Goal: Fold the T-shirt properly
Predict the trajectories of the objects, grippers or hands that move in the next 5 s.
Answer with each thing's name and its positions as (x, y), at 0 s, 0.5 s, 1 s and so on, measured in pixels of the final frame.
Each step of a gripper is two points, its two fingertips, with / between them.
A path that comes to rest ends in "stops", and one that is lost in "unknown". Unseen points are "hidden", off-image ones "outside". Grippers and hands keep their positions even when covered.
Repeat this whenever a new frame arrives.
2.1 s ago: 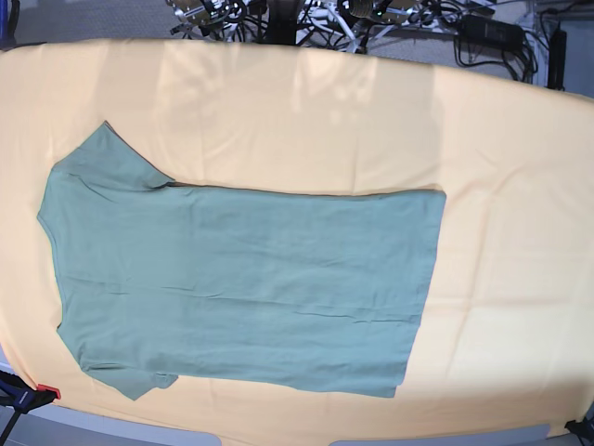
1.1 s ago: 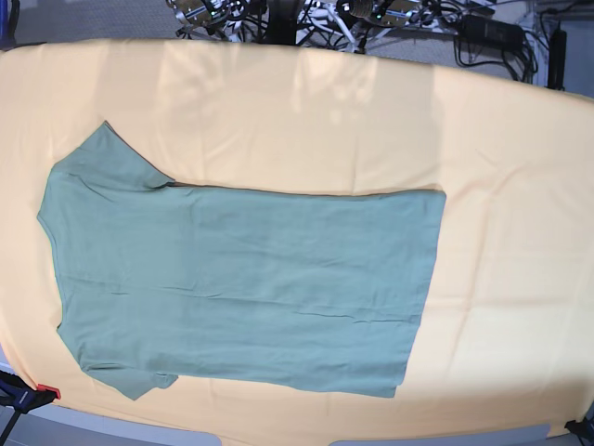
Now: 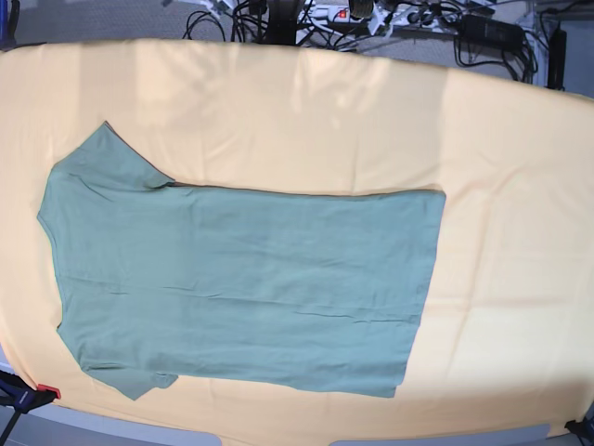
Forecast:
robot's left gripper: outside outside outside (448, 69)/(448, 69) (465, 169)/(463, 164) (468, 206)/(461, 172) (447, 218)/(445, 187) (420, 225)/(418, 203) (419, 221)/(419, 219) stops
robot's right gripper: outside outside outside (82, 49)/(80, 50) (89, 159)/(87, 160) (106, 151)/(83, 168) (109, 151)/(85, 167) (108, 149)/(84, 165) (114, 136)/(77, 165) (83, 166)/(56, 185) (76, 169)/(50, 183)

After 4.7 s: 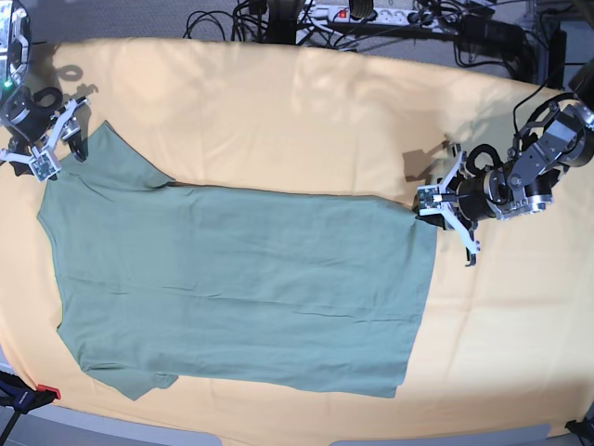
green T-shirt: (229, 280) (229, 280) (229, 281) (228, 281) (233, 262) (239, 237) (241, 214) (243, 190) (244, 177) (243, 185) (242, 201)
robot's left gripper: (418, 221)/(418, 219) (418, 221)/(418, 219) (418, 221)/(417, 218) (422, 234)/(422, 232) (429, 196)/(429, 193) (441, 165)/(441, 162) (446, 149)/(446, 147) (456, 92)/(456, 90) (456, 93)/(457, 90) (428, 116)/(428, 114) (436, 165)/(436, 163)
robot's right gripper: (82, 166)/(55, 182) (77, 169)/(51, 181) (78, 174)/(75, 175) (72, 187)/(70, 188) (74, 158)/(72, 159) (65, 133)/(63, 135) (47, 104)/(45, 106) (55, 83)/(53, 85) (59, 69)/(57, 71) (62, 109)/(60, 111) (52, 151)/(50, 152)

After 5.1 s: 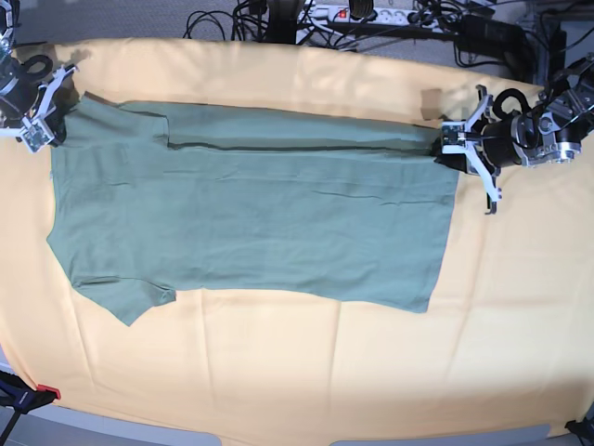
robot's left gripper: (436, 165)/(436, 163) (430, 190)/(430, 187) (443, 226)/(434, 193) (451, 205)/(447, 170) (447, 204)/(442, 169) (445, 204)/(440, 168) (436, 158)/(440, 122) (436, 165)/(439, 130) (437, 161)/(437, 159) (436, 160)/(439, 131) (437, 150)/(437, 149)
robot's right gripper: (56, 146)/(54, 147) (54, 148)/(52, 149) (52, 152)/(30, 165) (80, 115)/(62, 136) (63, 99)/(46, 119) (64, 106)/(48, 125) (59, 118)/(56, 120) stops

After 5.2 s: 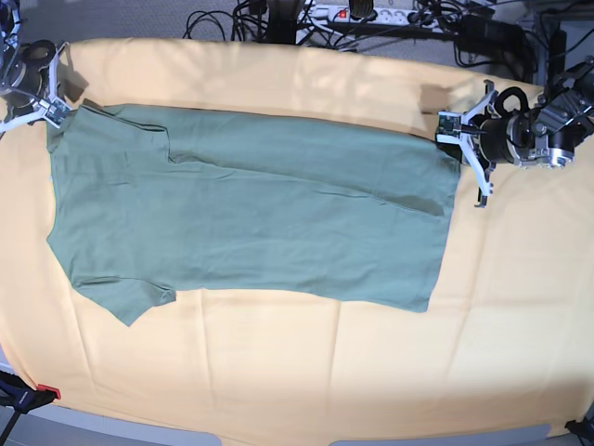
green T-shirt: (240, 205) (241, 204) (244, 187) (242, 164) (242, 157) stops
robot's left gripper: (439, 151)/(439, 150) (441, 141)/(442, 139) (451, 122)/(451, 120) (454, 90)/(455, 89) (454, 89)/(455, 86) (455, 103)/(463, 73) (455, 180)/(452, 144) (490, 284)/(474, 269) (453, 272)/(438, 269) (414, 245)/(407, 243) (413, 257)/(413, 257)
robot's right gripper: (56, 117)/(53, 119) (52, 117)/(50, 120) (60, 85)/(59, 88) (50, 67)/(48, 70) (54, 63)/(51, 68) (63, 63)/(47, 93) (37, 106)/(17, 136) (36, 111)/(14, 140) (37, 118)/(14, 146) (37, 142)/(13, 169) (44, 208)/(14, 219)

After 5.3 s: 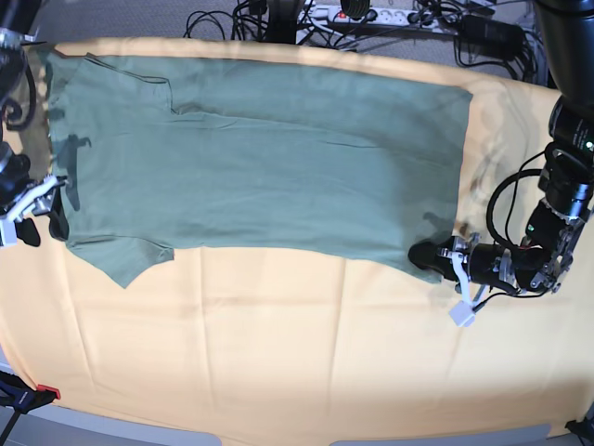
green T-shirt: (245, 162) (245, 162) (245, 166) (246, 178) (247, 192) (248, 205) (248, 210) (248, 210) (249, 209) (250, 207) (250, 204)
robot's left gripper: (413, 259)/(412, 259) (413, 259)/(412, 259) (413, 259)/(412, 259) (417, 286)/(416, 286) (421, 303)/(420, 303) (419, 310)/(418, 310) (416, 308)/(415, 308) (398, 298)/(398, 297) (408, 311)/(407, 311) (407, 294)/(407, 294) (414, 298)/(413, 298)
robot's right gripper: (64, 249)/(39, 253) (82, 272)/(68, 263) (101, 257)/(95, 253) (85, 282)/(83, 282) (90, 308)/(88, 308) (93, 302)/(91, 302) (84, 307)/(82, 307) (89, 296)/(87, 297) (94, 278)/(92, 279) (91, 275)/(89, 275) (86, 271)/(84, 272)

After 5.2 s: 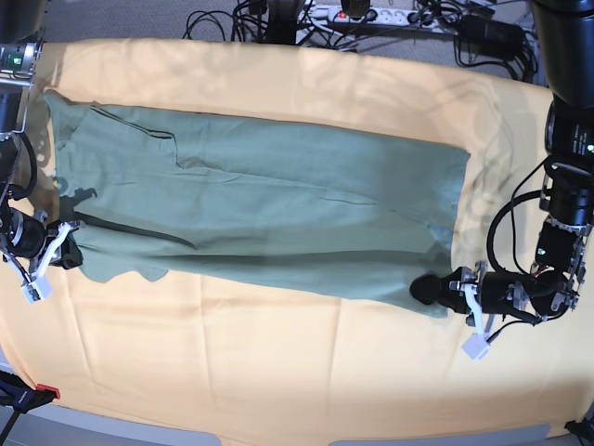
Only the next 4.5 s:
green T-shirt: (251, 203) (250, 197) (247, 189) (244, 183) stops
robot's left gripper: (415, 294)/(415, 294) (406, 278)/(405, 278) (424, 268)/(424, 268) (415, 228)/(414, 228) (414, 227)/(413, 226) (420, 233)/(407, 220) (421, 233)/(408, 220) (435, 232)/(423, 219) stops
robot's right gripper: (81, 271)/(79, 272) (82, 266)/(80, 267) (81, 264)/(79, 265) (78, 256)/(76, 256) (80, 255)/(73, 258) (79, 287)/(56, 289) (91, 278)/(68, 274) (113, 268)/(93, 264) (123, 271)/(121, 271) (134, 250)/(132, 251)

